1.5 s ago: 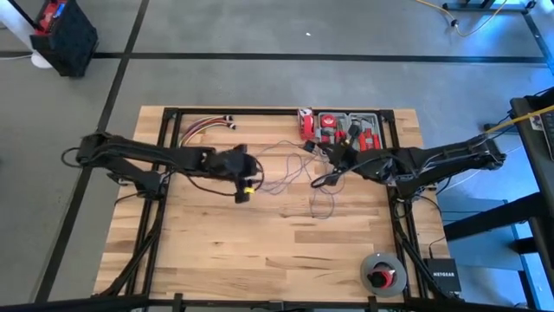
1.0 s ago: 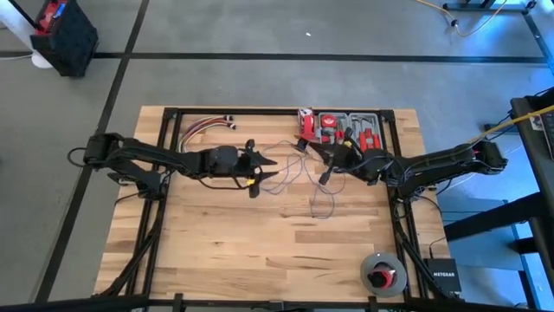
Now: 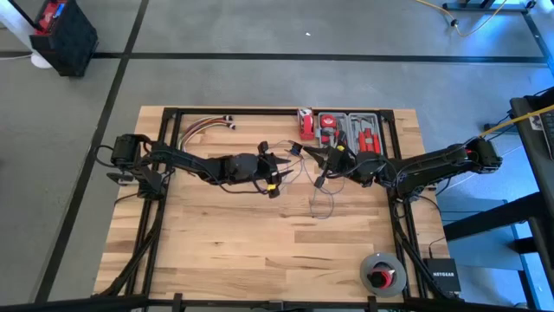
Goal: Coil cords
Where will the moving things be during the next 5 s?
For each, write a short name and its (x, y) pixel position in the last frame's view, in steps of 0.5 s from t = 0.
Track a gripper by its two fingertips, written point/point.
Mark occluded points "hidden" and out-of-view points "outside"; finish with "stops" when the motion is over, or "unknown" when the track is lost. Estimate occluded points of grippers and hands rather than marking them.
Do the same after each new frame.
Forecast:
robot's left gripper: (290, 163)/(292, 171) (290, 160)/(292, 168) (282, 161)/(282, 161) (272, 154)/(272, 155) (295, 165)/(295, 165) (296, 164)/(296, 164) (295, 164)/(295, 164) (294, 169)/(294, 169) (288, 175)/(288, 177) (265, 174)/(265, 183) (280, 166)/(281, 174)
robot's right gripper: (304, 148)/(304, 148) (304, 148)/(304, 148) (303, 153)/(303, 153) (300, 153)/(300, 153) (294, 150)/(294, 150) (295, 144)/(295, 144) (292, 144)/(292, 144) (292, 138)/(292, 138) (306, 129)/(306, 129) (314, 131)/(314, 131) (303, 136)/(303, 136)

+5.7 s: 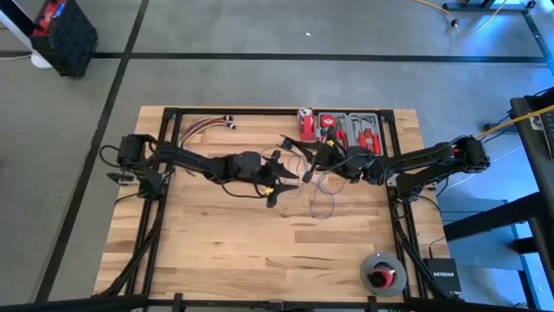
robot's left gripper: (299, 181)/(298, 188) (299, 182)/(299, 185) (297, 178)/(297, 178) (282, 164)/(282, 165) (270, 152)/(270, 152) (270, 150)/(270, 150) (272, 154)/(272, 154) (289, 168)/(289, 168) (292, 166)/(292, 166) (288, 172)/(288, 173) (293, 167)/(294, 175)
robot's right gripper: (293, 142)/(293, 142) (293, 142)/(293, 142) (292, 144)/(292, 144) (291, 146)/(291, 146) (292, 148)/(292, 148) (293, 151)/(293, 151) (295, 148)/(295, 148) (290, 146)/(290, 146) (293, 148)/(293, 148) (306, 141)/(306, 141) (296, 152)/(296, 152)

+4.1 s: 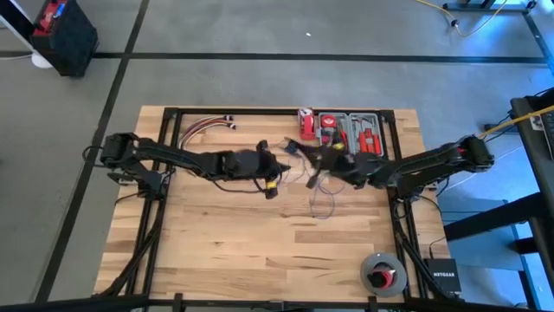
robot's left gripper: (289, 169)/(289, 169) (287, 172)/(288, 173) (294, 163)/(296, 172) (294, 169)/(294, 179) (294, 173)/(295, 182) (290, 174)/(291, 175) (269, 157)/(269, 157) (260, 145)/(260, 145) (285, 167)/(285, 167) (301, 173)/(301, 173) (290, 163)/(290, 163)
robot's right gripper: (298, 144)/(298, 144) (305, 142)/(305, 142) (295, 152)/(295, 152) (295, 151)/(295, 151) (295, 150)/(295, 150) (295, 150)/(295, 150) (297, 156)/(297, 156) (294, 154)/(294, 154) (294, 146)/(295, 146) (291, 148)/(292, 148) (289, 149)/(289, 149)

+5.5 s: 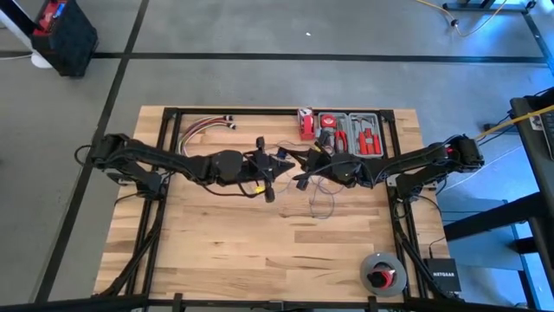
robot's left gripper: (294, 163)/(294, 163) (304, 174)/(304, 174) (298, 168)/(298, 168) (297, 171)/(298, 175) (277, 171)/(279, 181) (284, 166)/(286, 173) (295, 158)/(297, 164) (290, 150)/(292, 155) (288, 150)/(290, 156) stops

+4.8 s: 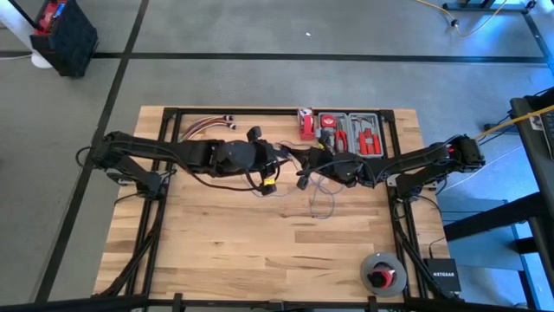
robot's left gripper: (286, 153)/(287, 159) (281, 169)/(282, 175) (288, 172)/(289, 177) (297, 172)/(298, 177) (297, 170)/(299, 175) (297, 172)/(297, 172) (290, 173)/(290, 173) (278, 164)/(278, 164) (262, 157)/(262, 157) (284, 171)/(284, 171) (296, 171)/(296, 171)
robot's right gripper: (288, 150)/(289, 150) (288, 150)/(288, 150) (288, 149)/(288, 149) (287, 151)/(287, 151) (287, 152)/(287, 152) (286, 153)/(286, 153) (295, 157)/(295, 157) (298, 160)/(298, 160) (293, 155)/(293, 155) (289, 152)/(289, 152) (288, 154)/(288, 154)

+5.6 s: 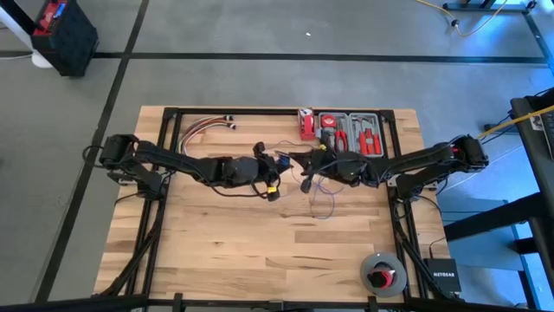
robot's left gripper: (288, 167)/(288, 167) (292, 163)/(292, 163) (286, 167)/(288, 174) (294, 167)/(296, 173) (298, 161)/(300, 167) (293, 161)/(293, 161) (264, 151)/(264, 151) (270, 158)/(270, 159) (284, 164)/(284, 164) (295, 175)/(295, 176) (294, 171)/(294, 172)

